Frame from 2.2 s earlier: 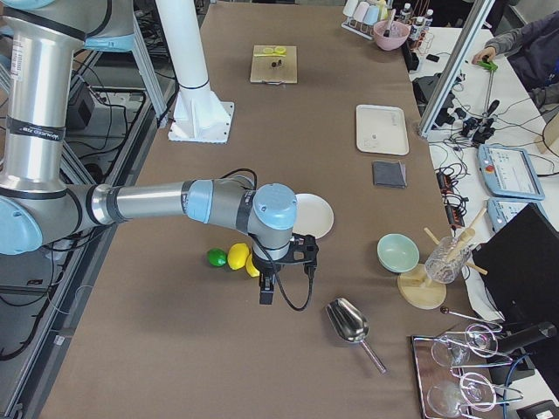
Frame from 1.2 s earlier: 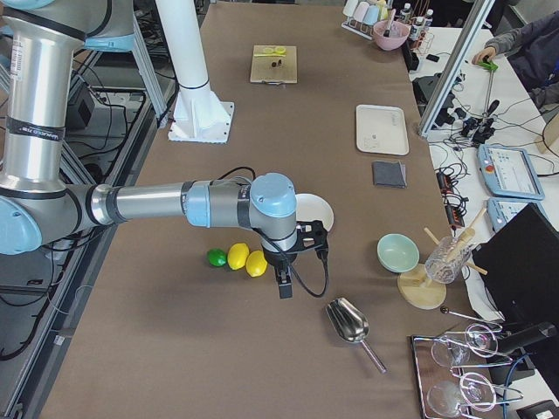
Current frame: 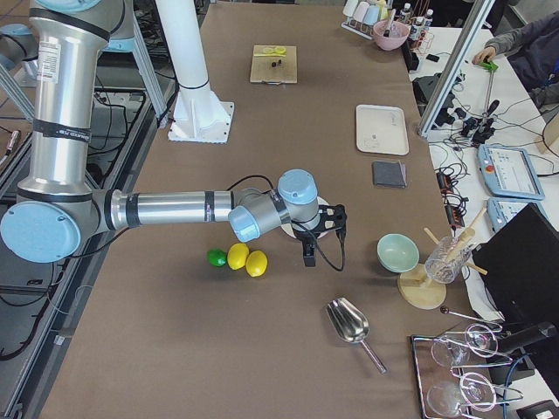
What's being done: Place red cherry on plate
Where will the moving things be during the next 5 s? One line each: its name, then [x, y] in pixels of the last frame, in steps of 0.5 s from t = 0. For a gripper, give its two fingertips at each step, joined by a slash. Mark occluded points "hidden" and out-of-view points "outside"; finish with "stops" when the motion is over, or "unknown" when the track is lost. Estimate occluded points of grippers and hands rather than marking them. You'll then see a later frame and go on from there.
round white plate: [308, 216] [308, 216] [309, 215] [315, 192] [321, 170] [318, 143] [310, 119] [307, 118] stops
robot's left gripper: outside outside outside outside outside outside outside outside outside [306, 22]/[303, 25] [295, 43]/[290, 49]
robot's right gripper: [312, 235]/[313, 262] [311, 232]/[309, 253] [306, 237]/[304, 247] [306, 237]/[305, 238] [314, 202]/[314, 203] [312, 150]/[312, 150] [300, 130]/[300, 131] [298, 129]/[297, 131] [321, 123]/[317, 137] [345, 145]/[344, 165] [344, 184]/[347, 208]

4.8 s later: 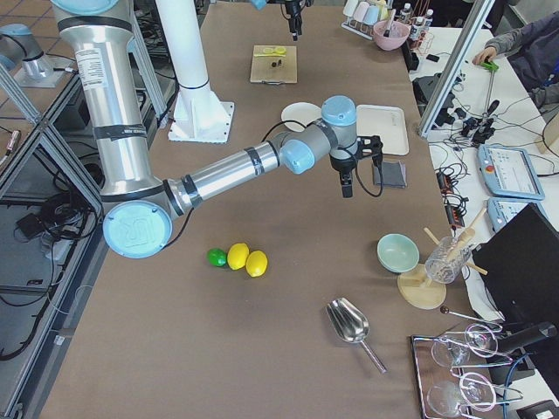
pair of dark red cherries: [277, 64] [277, 64] [277, 64] [277, 64] [277, 64] [277, 65] [278, 69] [283, 78] [288, 88] [295, 113] [295, 118]
robot's left gripper: [299, 37]/[295, 42] [290, 49]/[286, 56] [280, 61]/[275, 68] [276, 64]/[271, 70] [272, 66]/[269, 72] [272, 67]/[269, 72] [272, 69]/[271, 70] [274, 72]/[273, 73] [283, 91]/[282, 92] [291, 107]/[291, 107] [305, 90]/[304, 95]
robot's right gripper: [346, 171]/[348, 194] [342, 192]/[345, 217] [341, 193]/[345, 218] [341, 194]/[344, 219] [341, 194]/[344, 219] [341, 194]/[344, 219] [341, 194]/[344, 219] [340, 196]/[343, 221] [340, 200]/[342, 226] [338, 202]/[340, 228] [334, 208]/[335, 235]

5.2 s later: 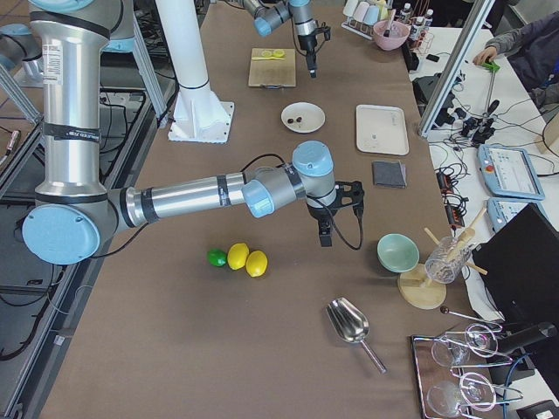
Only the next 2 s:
robot's left gripper: [314, 71]/[312, 79] [336, 11]/[332, 22] outside outside outside
robot's right gripper: [328, 217]/[328, 244] [314, 236]/[313, 263] [303, 251]/[308, 279] [296, 258]/[302, 287] [295, 261]/[301, 290]

